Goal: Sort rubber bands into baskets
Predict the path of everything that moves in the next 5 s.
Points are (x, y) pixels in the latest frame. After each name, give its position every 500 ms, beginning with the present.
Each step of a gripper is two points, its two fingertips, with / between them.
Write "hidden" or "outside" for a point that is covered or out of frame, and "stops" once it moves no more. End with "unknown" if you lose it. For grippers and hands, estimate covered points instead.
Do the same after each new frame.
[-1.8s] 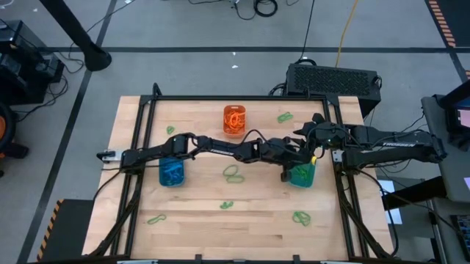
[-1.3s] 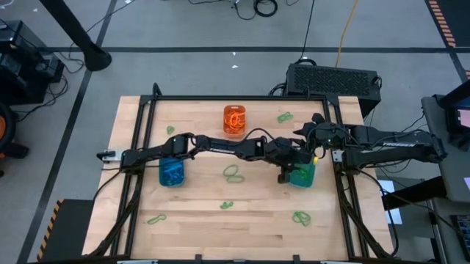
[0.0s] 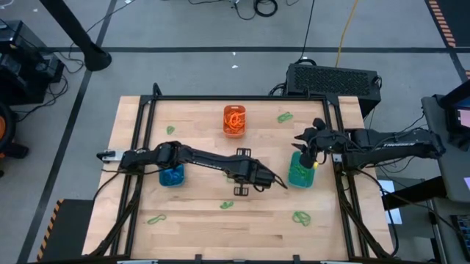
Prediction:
robot's left gripper: (242, 166)/(242, 172) (230, 176)/(230, 181) (223, 171)/(223, 177) (225, 168)/(225, 173) (228, 169)/(228, 175) (228, 171)/(227, 174) (239, 164)/(239, 164) (281, 167)/(281, 167) (297, 162)/(297, 162) (305, 164)/(305, 164) (302, 164)/(304, 169)

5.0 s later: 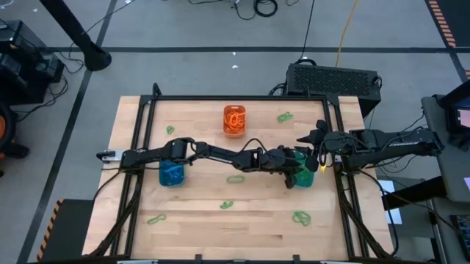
green rubber band: (301, 218) (301, 218) (301, 218) (301, 218) (301, 218) (301, 218) (300, 218) (300, 218) (300, 211) (303, 191) (308, 163)
robot's left gripper: (302, 164)/(304, 169) (295, 158)/(297, 165) (256, 169)/(258, 176) (268, 199)/(266, 208) (292, 212)/(290, 220) (301, 222)/(298, 230) (298, 218)/(296, 226) (296, 218)/(295, 223) (297, 214)/(297, 215) (298, 181)/(298, 181) (306, 163)/(306, 163)
robot's right gripper: (295, 147)/(297, 141) (295, 147)/(297, 141) (295, 153)/(296, 147) (294, 185)/(294, 180) (310, 214)/(310, 208) (312, 213)/(312, 207) (311, 211)/(311, 206) (309, 209)/(310, 204) (309, 209)/(310, 203) (307, 192)/(307, 185) (309, 169)/(310, 163)

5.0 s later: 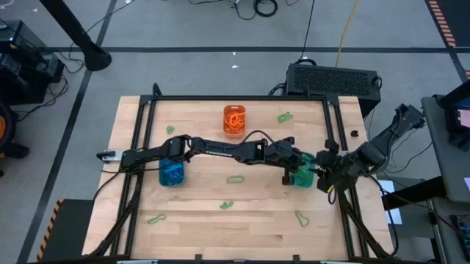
green rubber band: (308, 163) (307, 166) (301, 172) (301, 172) (300, 172) (300, 172) (299, 173) (299, 174) (299, 175) stops
robot's left gripper: (306, 163)/(306, 163) (308, 166)/(308, 166) (307, 167)/(307, 171) (305, 168)/(305, 174) (296, 159)/(297, 166) (266, 157)/(266, 164) (248, 152)/(248, 159) (244, 141)/(247, 148) (240, 145)/(242, 152) stops
robot's right gripper: (309, 169)/(310, 163) (309, 155)/(311, 149) (310, 159)/(312, 154) (316, 158)/(321, 155) (314, 161)/(319, 157) (313, 158)/(317, 154) (308, 157)/(311, 153) (301, 155)/(305, 151) (297, 159)/(300, 154) (295, 161)/(297, 156) (294, 161)/(295, 158)

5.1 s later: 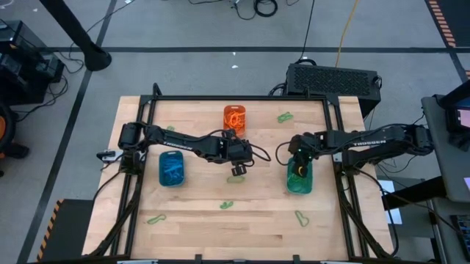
green rubber band: (284, 117) (284, 117) (284, 117) (284, 117) (284, 117) hidden hidden hidden (283, 109) (273, 126) (266, 142)
robot's left gripper: (242, 146)/(244, 153) (244, 146)/(246, 154) (264, 134)/(267, 140) (275, 114)/(278, 119) (269, 112)/(272, 118) (213, 108)/(216, 114) (212, 126)/(216, 132) (213, 128)/(217, 134) (222, 130)/(226, 137) (251, 139)/(253, 144) (261, 144)/(263, 148)
robot's right gripper: (294, 161)/(295, 158) (289, 159)/(290, 155) (292, 157)/(294, 149) (300, 149)/(302, 142) (294, 136)/(298, 130) (284, 121)/(289, 116) (288, 117)/(294, 113) (290, 120)/(290, 120) (289, 104)/(289, 104) (275, 122)/(275, 122) (269, 141)/(269, 141)

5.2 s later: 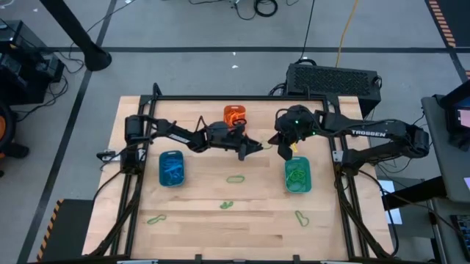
green rubber band: (266, 145) (267, 152) (268, 158) (283, 168) (297, 171) stops
robot's left gripper: (262, 145)/(263, 149) (262, 148)/(262, 148) (262, 153)/(262, 153) (279, 171)/(279, 171) (297, 171)/(297, 171) (297, 171)/(297, 172) (295, 168)/(296, 174) (295, 165)/(296, 172) (295, 170)/(293, 176) (290, 161)/(289, 167) (242, 177)/(241, 183)
robot's right gripper: (268, 142)/(268, 142) (268, 142)/(268, 141) (273, 144)/(274, 137) (285, 143)/(286, 136) (290, 144)/(292, 137) stops

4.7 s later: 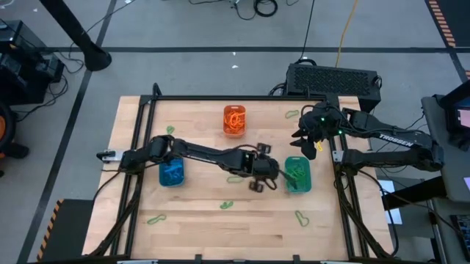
green rubber band: (236, 179) hidden hidden hidden hidden hidden (298, 172) (298, 171) (297, 174) stops
robot's left gripper: (272, 161)/(270, 168) (235, 181)/(234, 187) (235, 177)/(234, 184) (235, 180)/(235, 181) (260, 180)/(260, 180) (289, 175)/(289, 175) (299, 167)/(299, 168) (297, 169)/(297, 169) (295, 168)/(296, 173) (276, 162)/(276, 169) (225, 186)/(225, 194)

